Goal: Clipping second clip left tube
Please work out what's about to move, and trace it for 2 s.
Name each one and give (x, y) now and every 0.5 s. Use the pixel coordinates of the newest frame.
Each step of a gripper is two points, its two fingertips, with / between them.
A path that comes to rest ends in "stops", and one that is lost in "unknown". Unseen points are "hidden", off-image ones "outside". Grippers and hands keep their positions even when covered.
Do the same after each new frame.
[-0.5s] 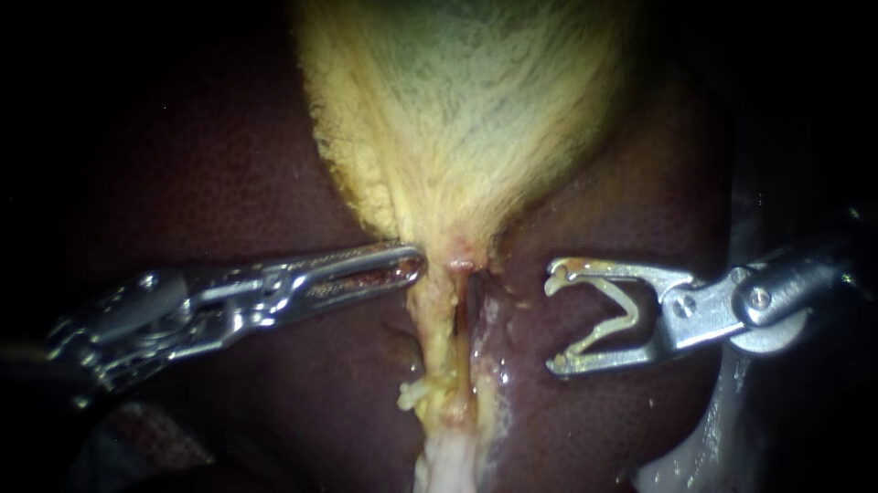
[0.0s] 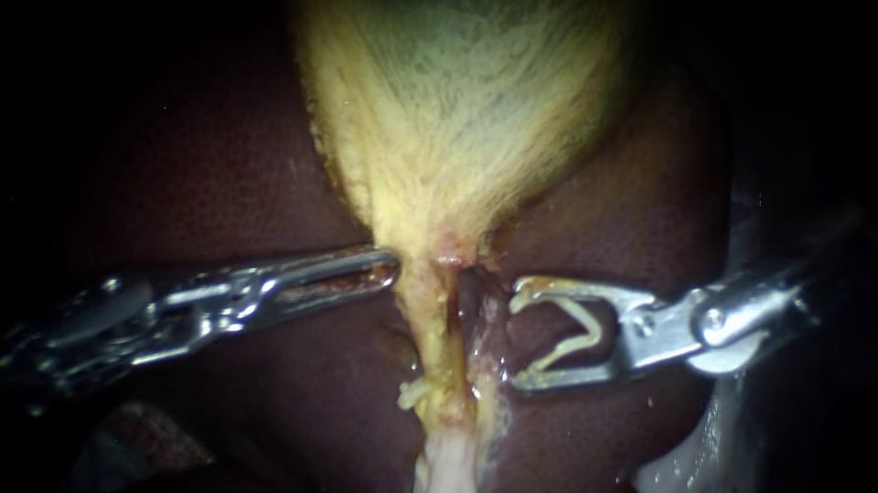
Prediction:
pale plastic surgical clip: (557, 336) (447, 374) (462, 352) (422, 380) (411, 388)
left gripper: (398, 259)/(397, 275) (354, 267)/(354, 283) (353, 277)/(353, 293) (364, 274)/(364, 292) (368, 274)/(368, 292)
right gripper: (517, 285)/(513, 382) (414, 333)/(412, 420) (432, 315)/(428, 396) (388, 348)/(385, 427) (375, 378)/(373, 409)

